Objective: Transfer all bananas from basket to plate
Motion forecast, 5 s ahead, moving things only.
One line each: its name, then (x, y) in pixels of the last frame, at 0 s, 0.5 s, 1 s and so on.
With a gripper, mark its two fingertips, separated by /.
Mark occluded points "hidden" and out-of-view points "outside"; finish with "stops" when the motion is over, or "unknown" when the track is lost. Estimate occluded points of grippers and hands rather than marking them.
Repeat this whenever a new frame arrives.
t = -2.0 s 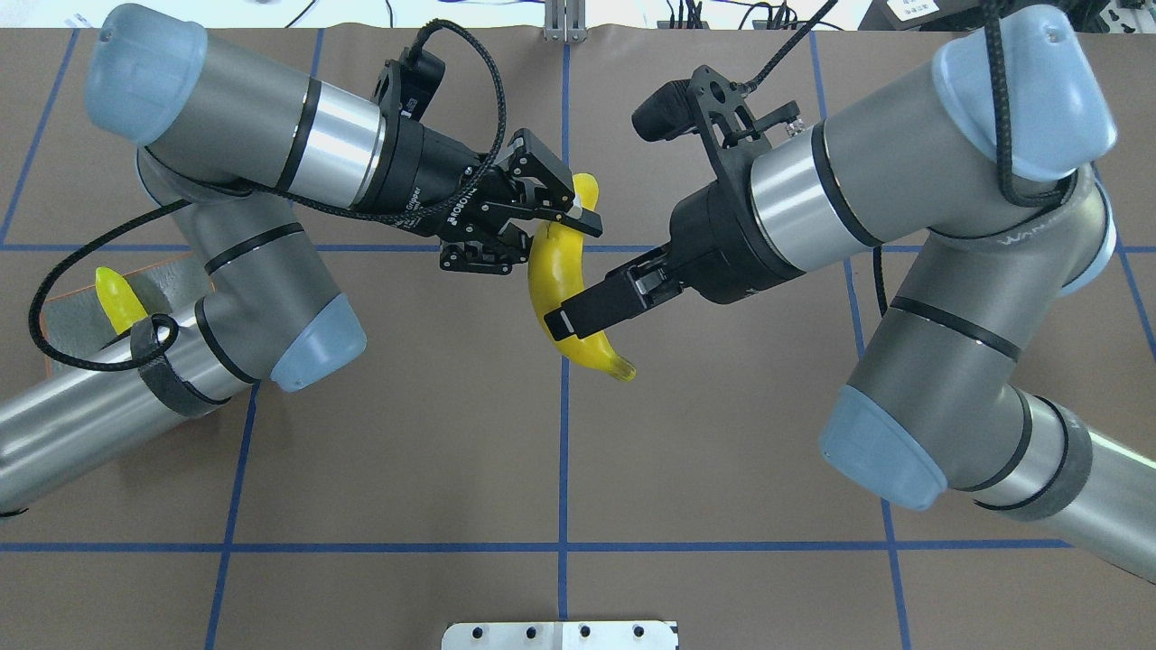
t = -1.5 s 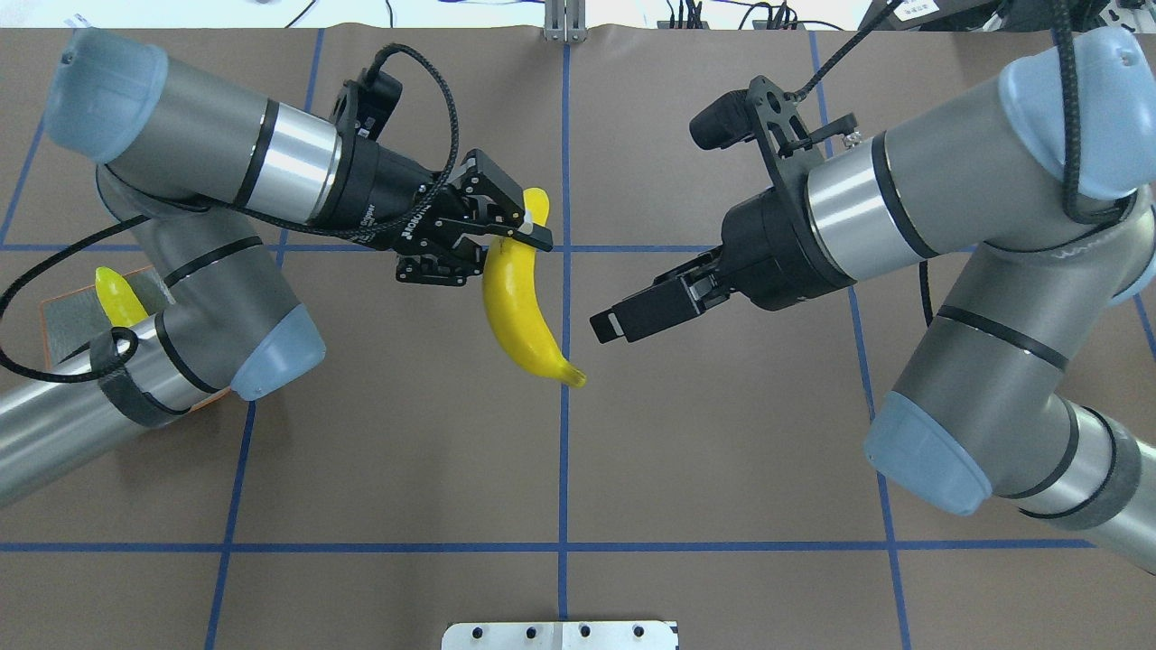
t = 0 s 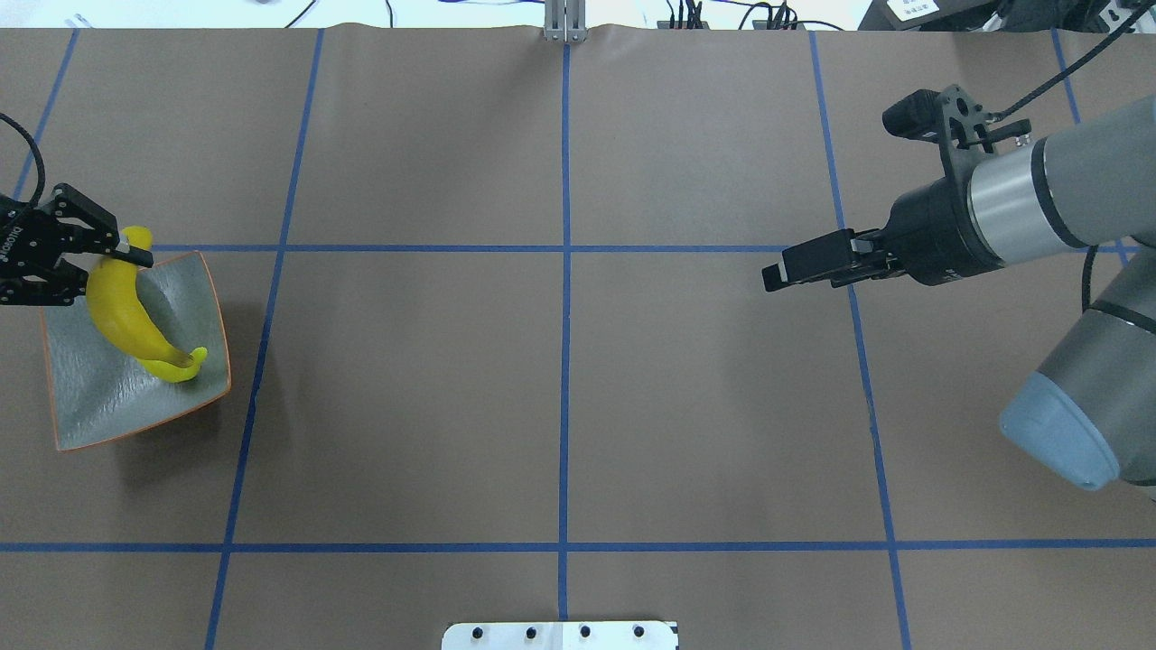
yellow banana: (123, 311) (113, 316) (110, 318) (112, 323) (122, 329) (131, 334) (141, 339) stops
robot's left gripper: (139, 289)/(158, 262) (123, 298)/(141, 274) (116, 300)/(135, 277) (115, 300)/(133, 278) (95, 308)/(132, 261) (94, 295)/(130, 247) (8, 212)/(39, 165) outside outside outside outside
robot's right gripper: (766, 282)/(826, 278) (776, 280)/(836, 277) (786, 277)/(846, 276) (800, 273)/(861, 273) (805, 274)/(865, 274) (827, 262)/(888, 263) (951, 223)/(1014, 232) (1082, 214)/(1149, 214) outside outside outside

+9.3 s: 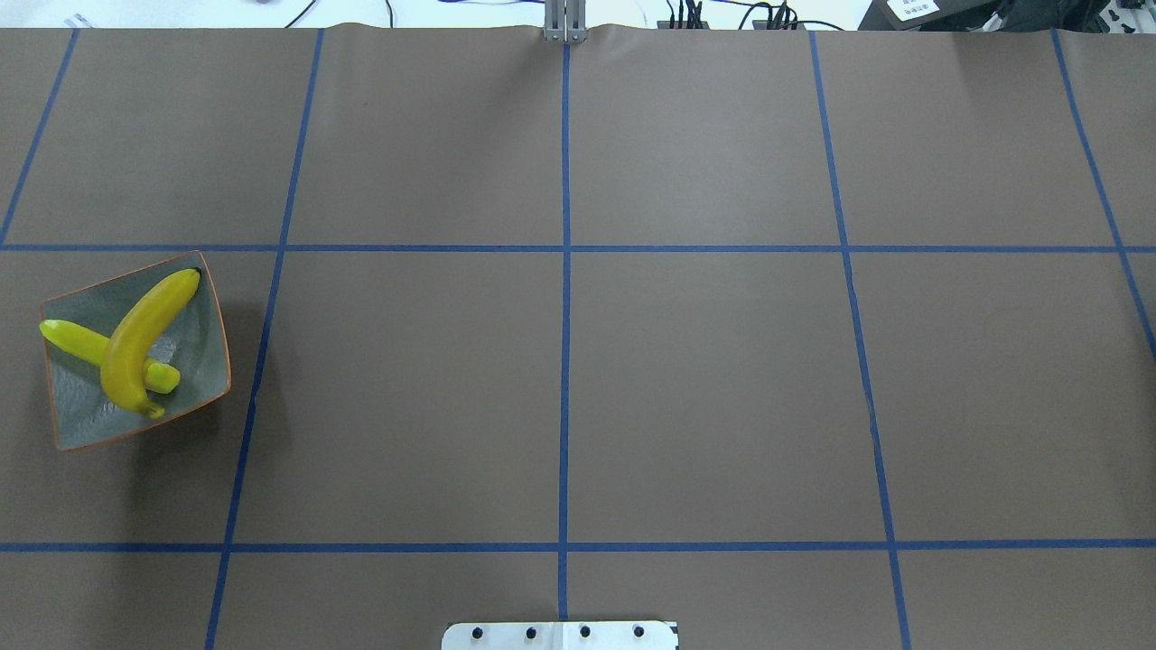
yellow banana: hidden hidden hidden hidden hidden (1049, 211) (982, 218) (863, 245) (761, 268) (687, 277) (635, 284)
robot's left gripper: outside outside outside outside outside outside/(2, 110) (129, 142)/(175, 116) (286, 158)/(337, 126) (395, 233)/(451, 212) (465, 302)/(520, 295) (513, 325)/(571, 322)
robot's right gripper: outside outside outside outside outside (1094, 166)/(1125, 169) (948, 161)/(980, 166) (840, 190)/(872, 194) (736, 219)/(769, 226) (674, 215)/(709, 225) (625, 221)/(660, 233)

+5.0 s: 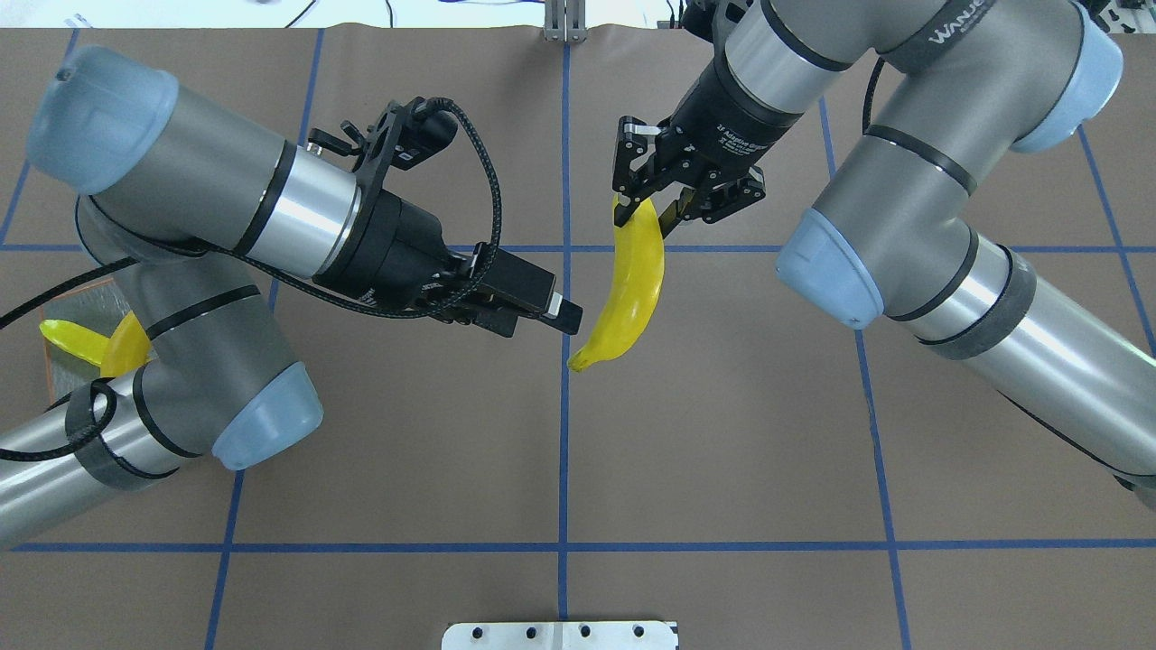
yellow banana: (630, 285) (612, 290) (603, 297) (592, 305) (589, 311) (535, 305) (450, 294) (365, 282) (176, 258) (52, 262) (40, 283)
robot's left gripper: (516, 325)/(575, 322) (547, 315)/(608, 312) (562, 317)/(623, 314) (564, 318)/(624, 315) (570, 323)/(625, 320) (593, 338)/(622, 336) (581, 338)/(610, 334) (438, 318)/(462, 311) (202, 283)/(224, 275) (51, 285)/(72, 284) (50, 310)/(71, 312)
robot's right gripper: (621, 222)/(656, 233) (598, 225)/(634, 236) (587, 232)/(622, 242) (575, 237)/(611, 247) (569, 241)/(605, 251) (562, 236)/(612, 250) (564, 218)/(644, 240) (662, 199)/(736, 225) (725, 199)/(794, 224) (751, 205)/(818, 230) (764, 209)/(832, 233)

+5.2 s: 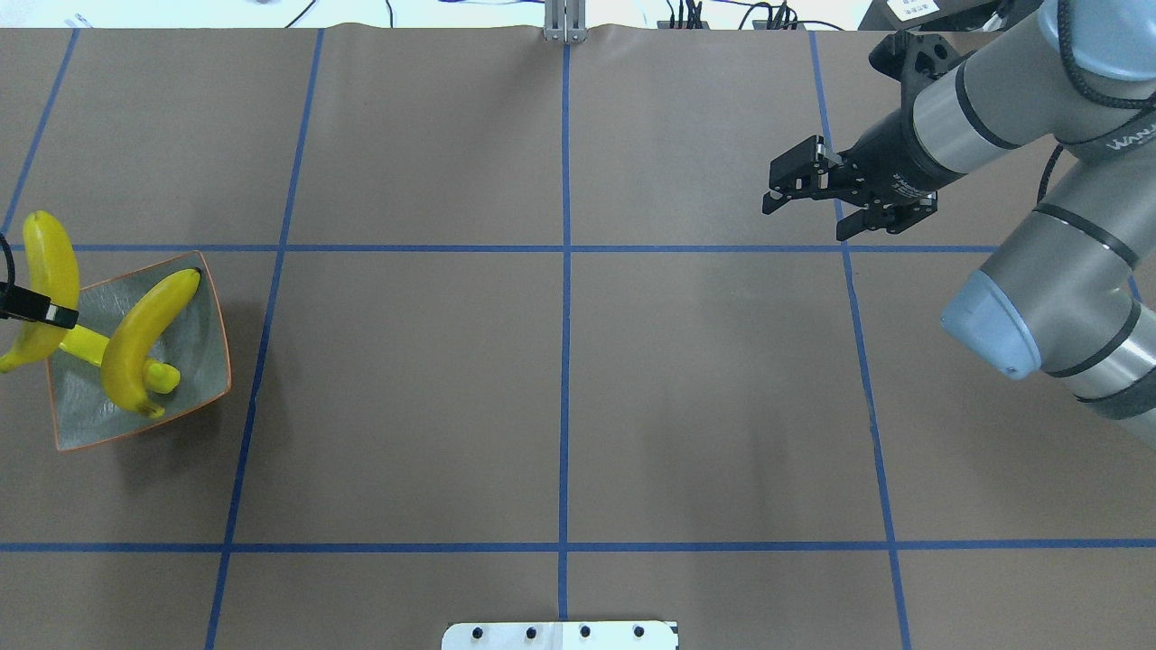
yellow banana: (47, 292) (75, 318) (82, 327) (92, 328) stops
robot's left gripper: (62, 321)/(83, 324) (83, 341)/(103, 345) (89, 350)/(110, 355) (94, 353)/(115, 358) (92, 353)/(123, 362) (83, 350)/(128, 363) (63, 338)/(105, 349) (50, 313)/(91, 320) (38, 253)/(84, 256) (46, 238)/(93, 240) (46, 234)/(94, 236)
robot's right gripper: (768, 210)/(835, 234) (772, 211)/(839, 235) (773, 211)/(840, 235) (772, 211)/(839, 235) (771, 210)/(838, 234) (768, 207)/(835, 233) (767, 208)/(834, 233) (803, 205)/(870, 230) (975, 209)/(1043, 227) outside outside

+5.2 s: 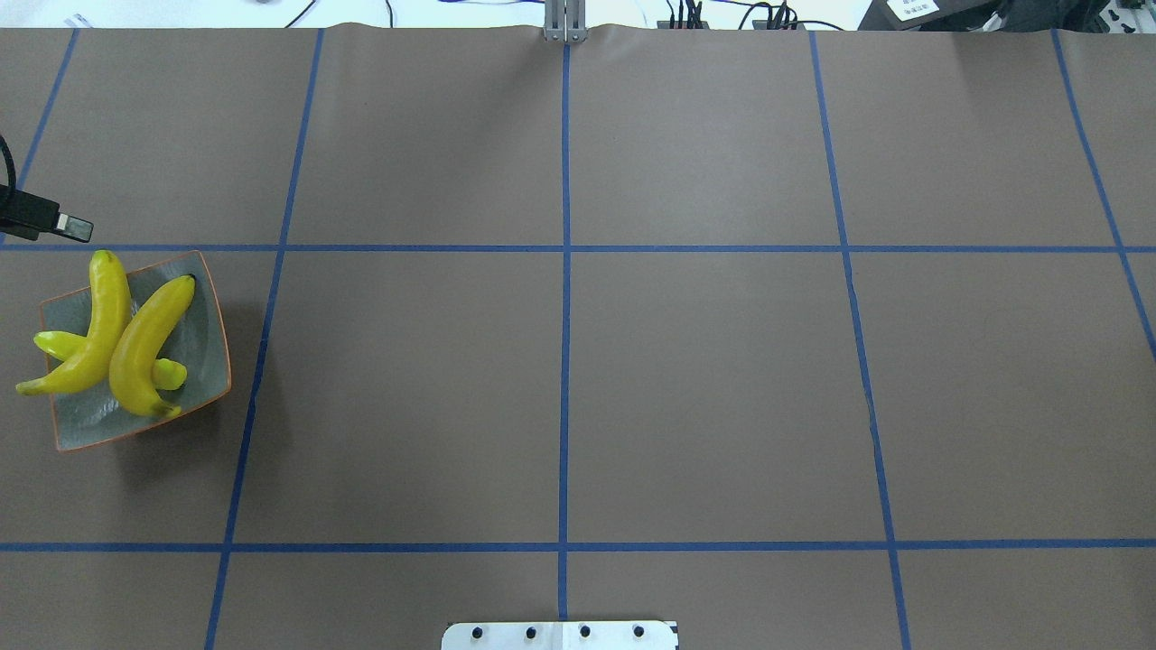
robot's left gripper: (46, 233)/(93, 235) (45, 231)/(92, 235) (43, 232)/(91, 235) (43, 230)/(91, 233) (41, 228)/(89, 231) (38, 225)/(86, 229) (35, 224)/(83, 227) (32, 223)/(80, 226) stops

